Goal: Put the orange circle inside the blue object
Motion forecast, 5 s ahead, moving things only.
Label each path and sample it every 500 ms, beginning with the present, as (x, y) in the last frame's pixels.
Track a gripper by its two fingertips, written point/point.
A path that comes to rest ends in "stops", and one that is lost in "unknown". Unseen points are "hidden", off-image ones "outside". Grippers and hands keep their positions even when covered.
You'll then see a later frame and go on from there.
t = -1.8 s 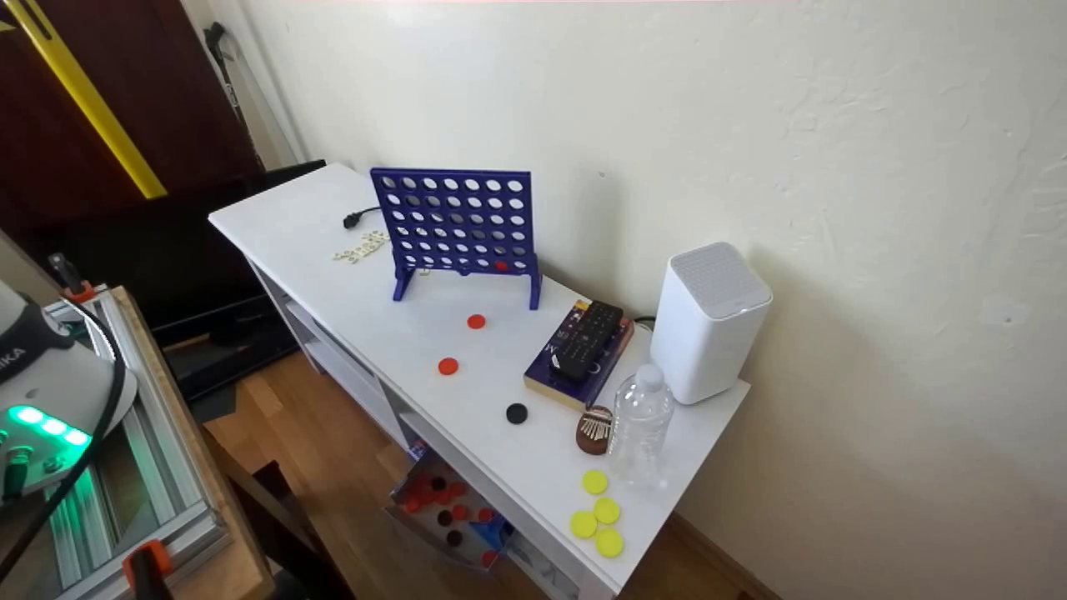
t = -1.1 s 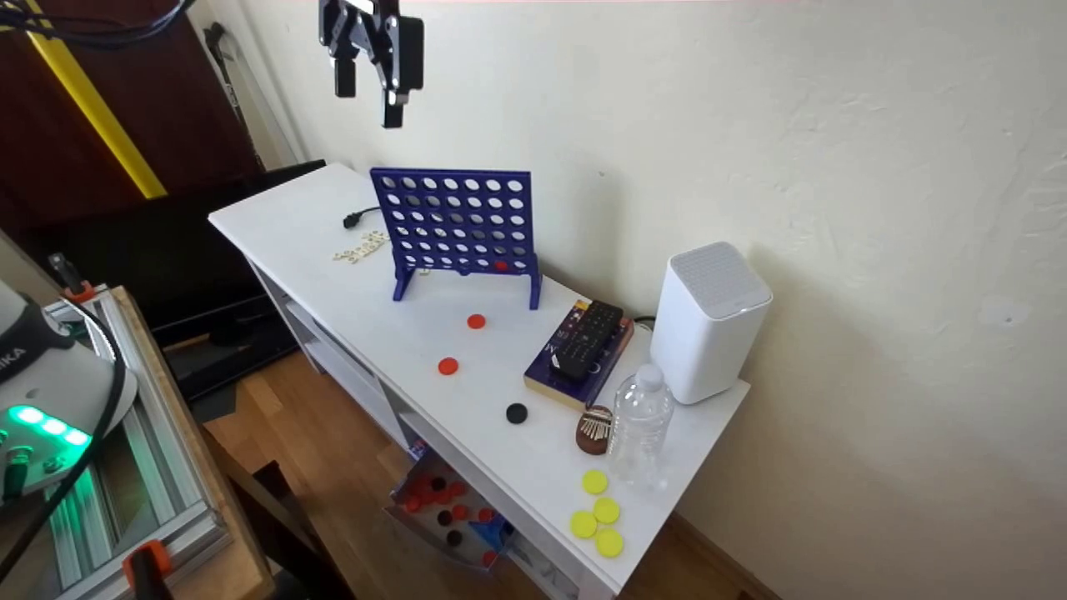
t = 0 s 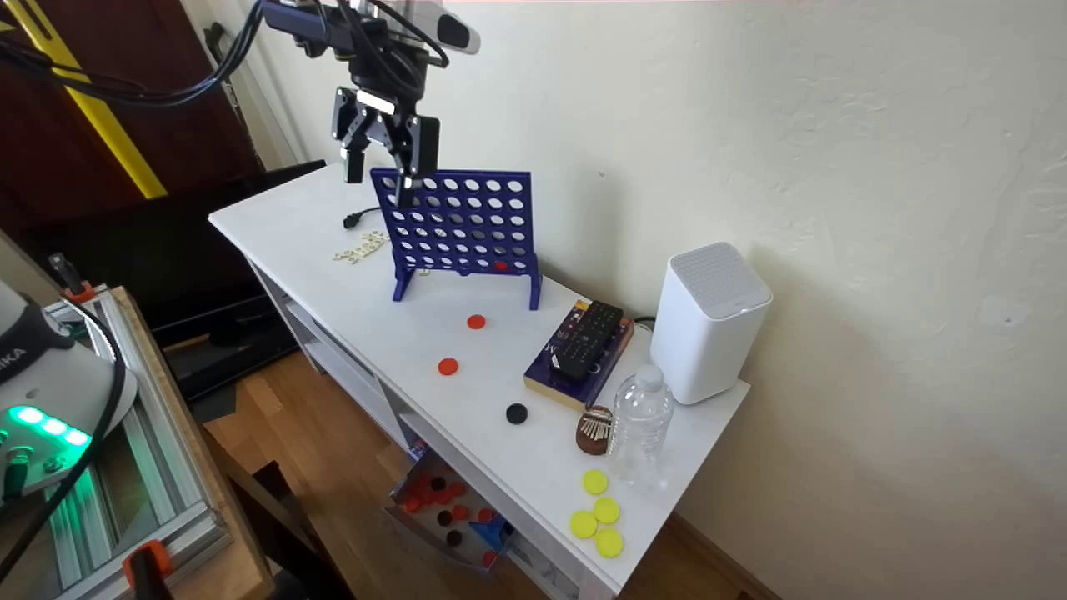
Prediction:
gripper: (403, 208)/(358, 185) (421, 263)/(373, 238) (452, 312)/(405, 289) (455, 331)/(409, 308) (457, 330)/(411, 308) (459, 332)/(413, 310) (462, 342)/(414, 322) (466, 348)/(420, 327) (473, 350)/(429, 329) (473, 353)/(430, 334) (476, 361)/(434, 344)

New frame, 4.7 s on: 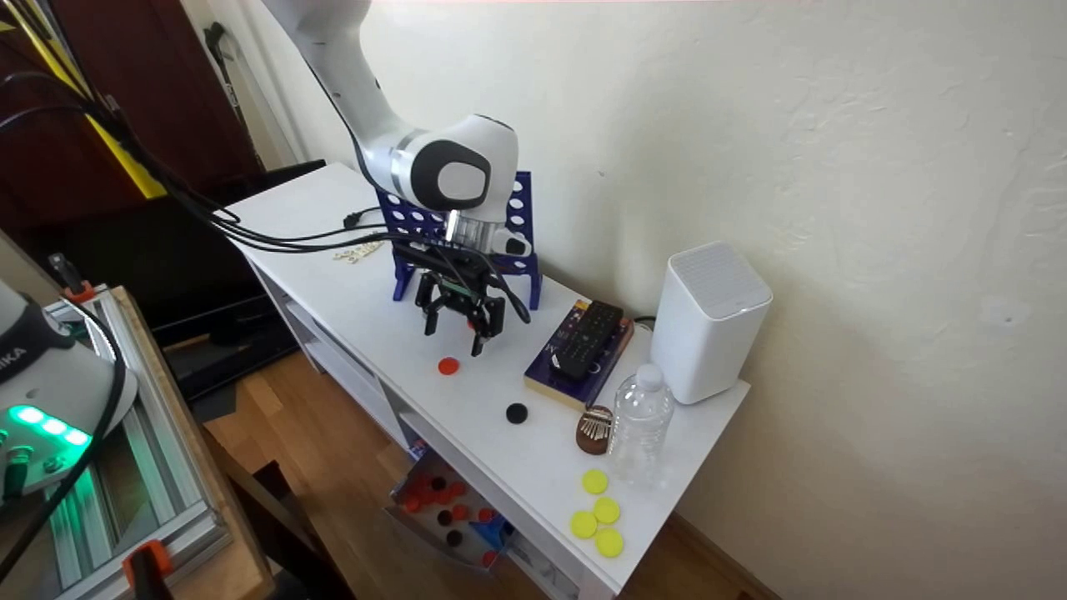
gripper: (475, 356)/(432, 337) (476, 363)/(434, 346) (478, 365)/(436, 348) (481, 370)/(438, 352) (482, 376)/(439, 357) (475, 377)/(438, 360) (472, 380)/(439, 364) stops

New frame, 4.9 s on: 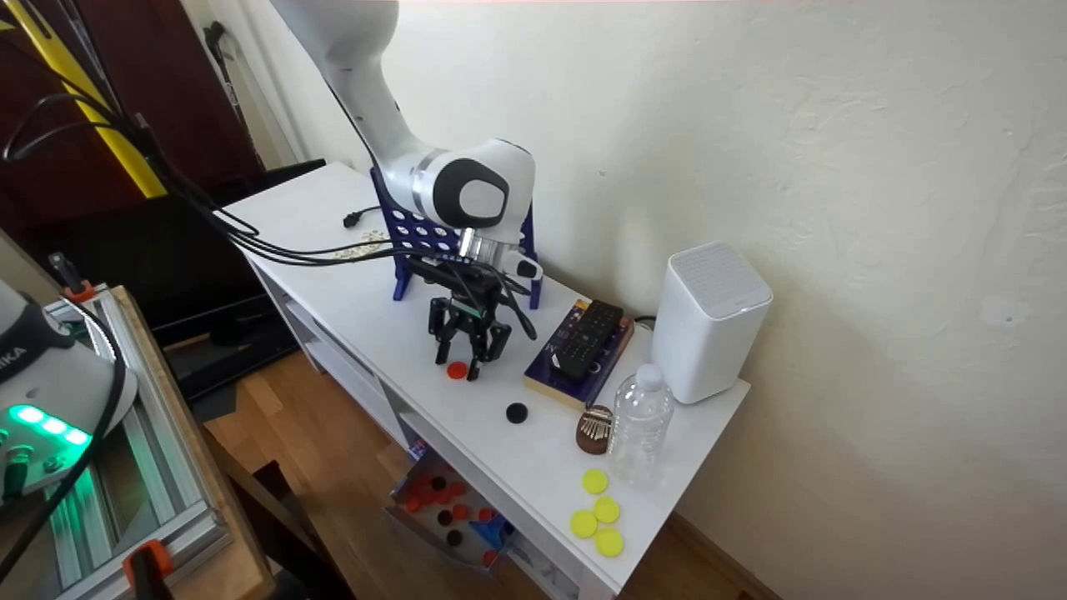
orange-red game disc: (457, 370) (457, 370) (457, 370) (458, 370) (460, 372) (460, 372) (460, 372) (462, 372) (472, 376) (482, 375) (482, 351)
gripper: (471, 381)/(442, 366) (470, 381)/(445, 368) (470, 381)/(448, 369) (469, 380)/(449, 369) (469, 380)/(450, 370) (471, 380)/(449, 369) (470, 380)/(452, 370) (470, 378)/(454, 370) (483, 382)/(467, 374) (491, 385)/(474, 377) (490, 360)/(472, 353)

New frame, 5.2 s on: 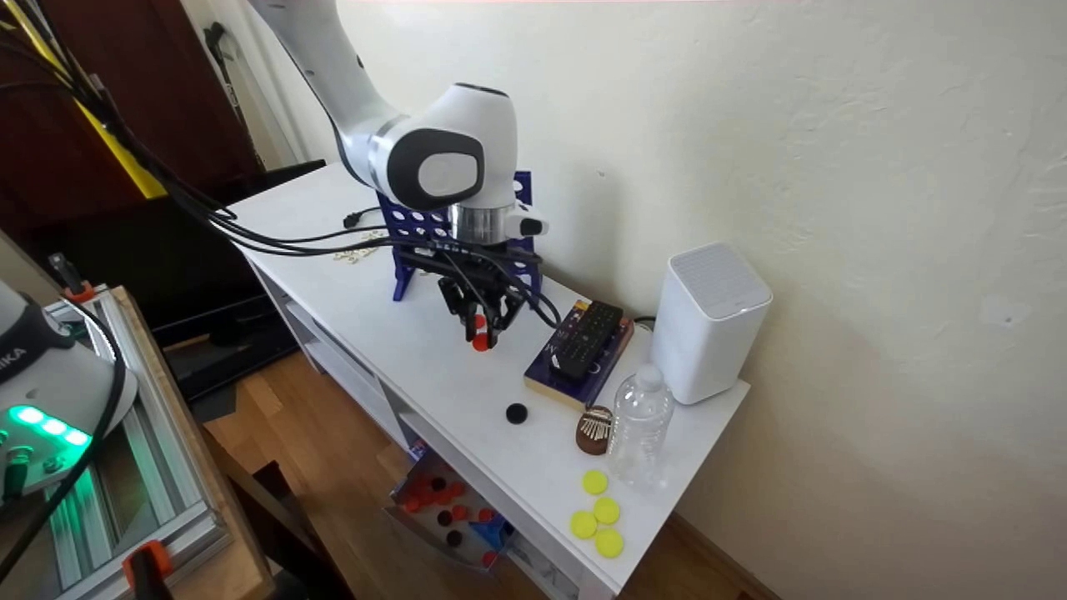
orange-red game disc: (482, 342) (480, 309) (478, 277) (477, 245) (480, 225) (482, 211) (480, 198) (478, 186) (476, 176) (475, 175) hidden
gripper: (491, 347)/(473, 341) (496, 314)/(477, 311) (493, 281)/(474, 280) (489, 244)/(470, 244) (493, 226)/(473, 227) (493, 214)/(473, 215) (490, 203)/(469, 203) (490, 185)/(469, 185) (489, 177)/(468, 178) stops

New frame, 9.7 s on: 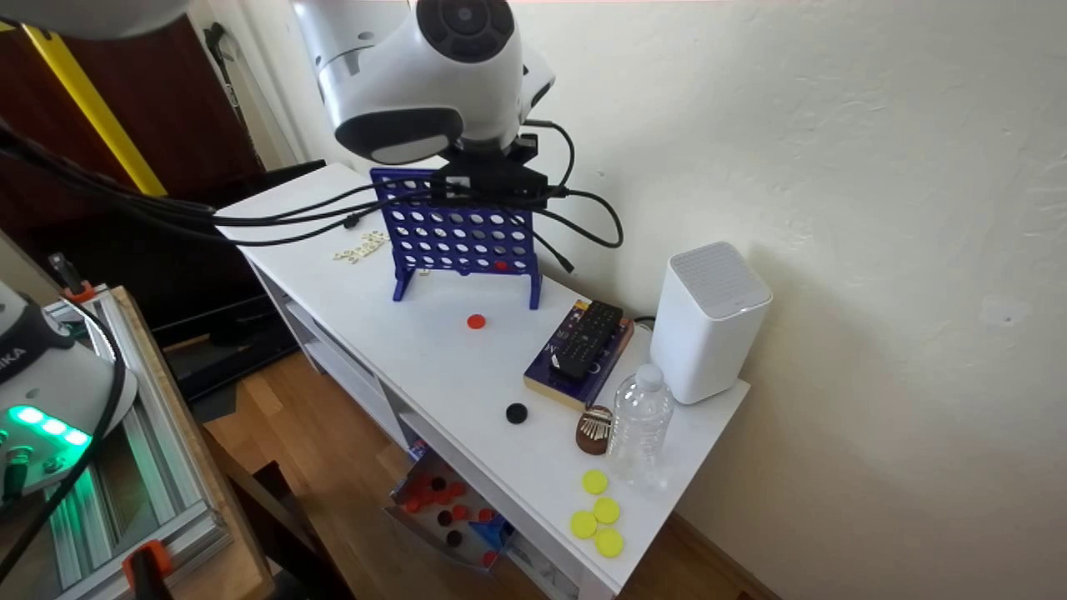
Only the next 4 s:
orange-red game disc: hidden hidden (497, 230) (499, 253) stops
gripper: (503, 172)/(482, 171) (503, 172)/(482, 172) (512, 173)/(471, 172) (518, 172)/(462, 171) (509, 168)/(453, 163) (498, 163)/(443, 147) (493, 168)/(441, 146) (488, 186)/(441, 163) (466, 227)/(420, 203)

